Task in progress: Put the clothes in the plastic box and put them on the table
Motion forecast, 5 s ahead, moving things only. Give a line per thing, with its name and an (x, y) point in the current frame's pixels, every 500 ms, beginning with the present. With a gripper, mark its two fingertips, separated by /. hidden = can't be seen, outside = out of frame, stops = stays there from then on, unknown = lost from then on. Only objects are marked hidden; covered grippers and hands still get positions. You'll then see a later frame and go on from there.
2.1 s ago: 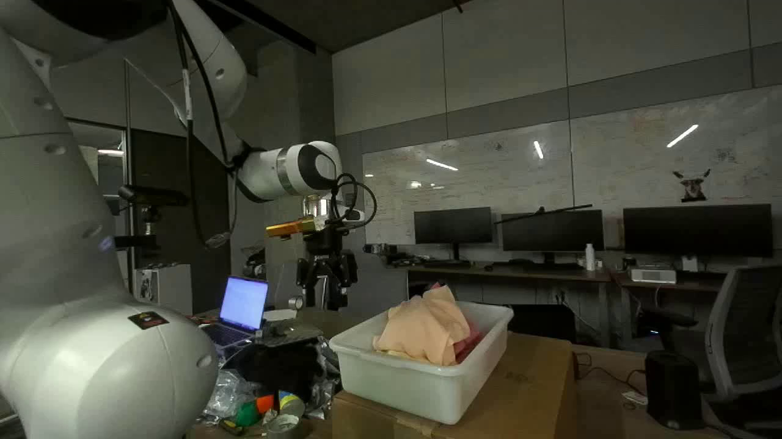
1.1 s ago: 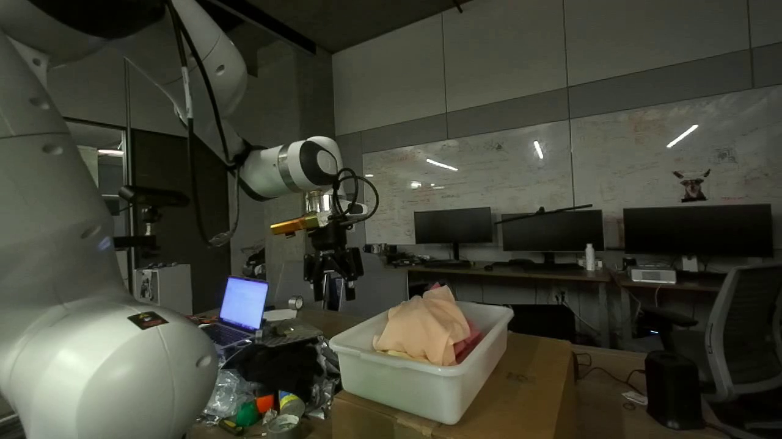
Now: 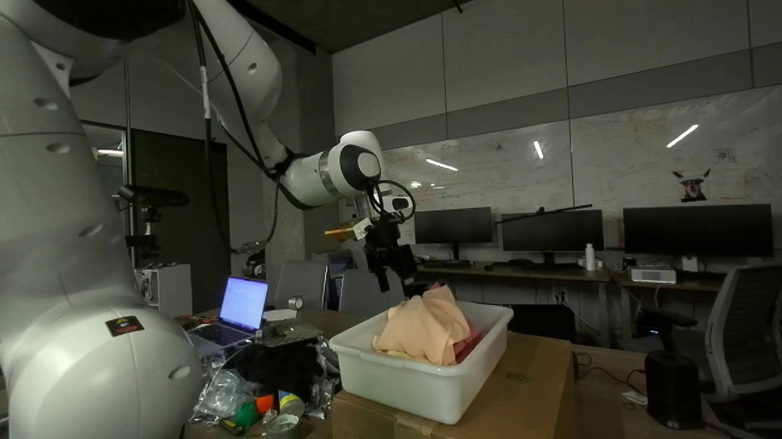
peach cloth: (423, 328) (423, 328) (426, 332) (427, 330) (425, 326) (407, 282) (367, 258) (328, 269) (308, 306) (298, 423) (298, 423)
gripper: (410, 294)/(387, 291) (425, 310)/(400, 310) (442, 320)/(419, 321) (437, 323)/(430, 323) (430, 307)/(427, 307) (414, 245)/(411, 246) (375, 212)/(373, 213) (326, 234)/(324, 235) (318, 250)/(313, 254) (337, 252)/(319, 264) (374, 251)/(354, 263)

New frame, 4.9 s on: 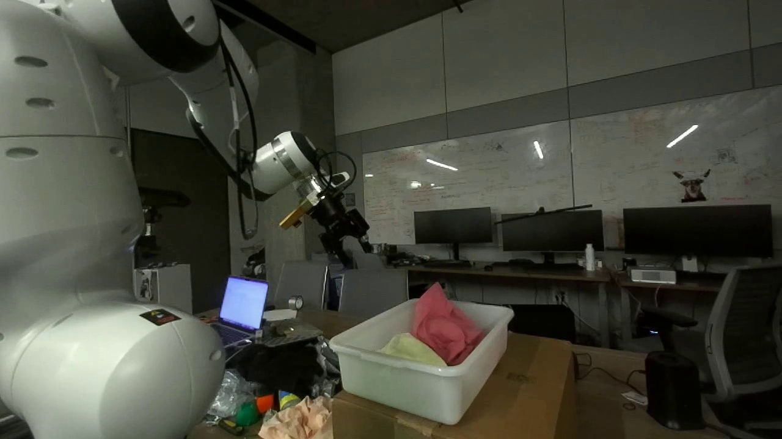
pale yellow cloth: (411, 355) (411, 355) (411, 355) (411, 355) (411, 355) (411, 356) (411, 357) (410, 356) (407, 342) (396, 312) (379, 282)
gripper: (368, 250)/(348, 263) (414, 267)/(393, 272) (429, 307)/(406, 306) (421, 331)/(392, 330) (423, 335)/(391, 334) (428, 348)/(394, 346) (428, 358)/(401, 356) (419, 359)/(411, 358) (419, 334)/(415, 334) (405, 277)/(402, 276) (383, 232)/(380, 231)

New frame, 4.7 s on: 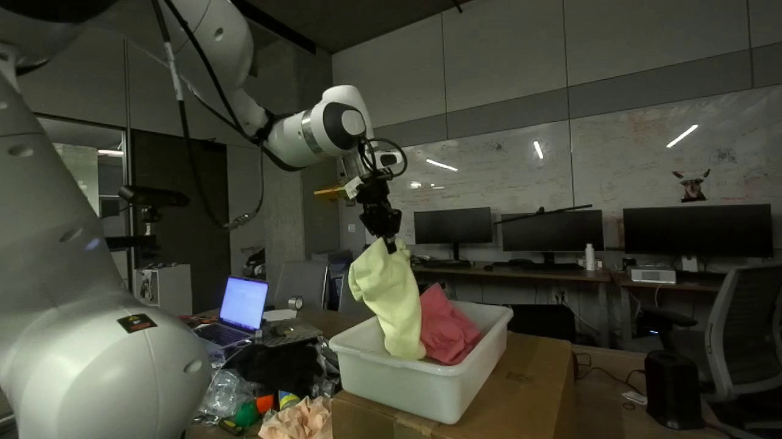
pale yellow cloth: (390, 295) (368, 273) (329, 288) (312, 315) (316, 428) stops
gripper: (394, 253)/(391, 252) (366, 229)/(363, 229) (321, 255)/(319, 256) (323, 268)/(317, 270) (354, 269)/(333, 275) (393, 257)/(368, 264) (435, 259)/(407, 267) (446, 288)/(414, 295) (448, 309)/(413, 313) (450, 331)/(414, 330) (451, 341)/(414, 338)

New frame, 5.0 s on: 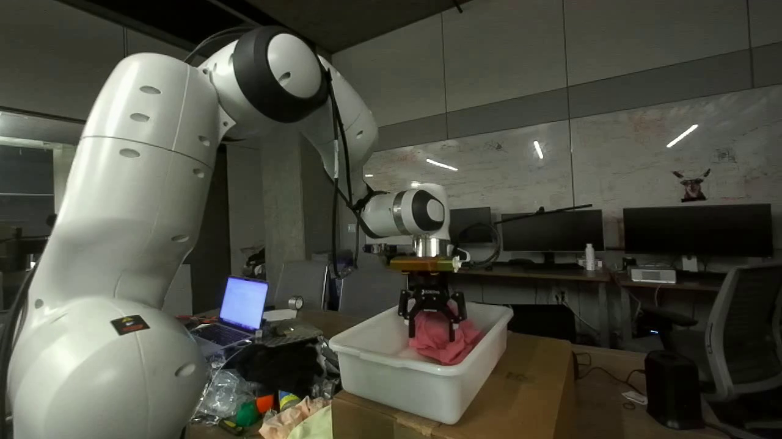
pink cloth: (444, 337) (446, 339) (447, 341) (450, 341) (450, 332) (442, 301) (410, 252) (370, 246) (336, 325) (325, 424) (325, 424)
gripper: (451, 341)/(414, 338) (457, 345)/(419, 343) (458, 354)/(420, 355) (454, 359)/(429, 359) (446, 356)/(439, 356) (436, 303)/(430, 303) (407, 250)/(402, 250) (361, 253)/(357, 255) (339, 258)/(329, 262) (350, 264)/(327, 274) (346, 278)/(320, 288)

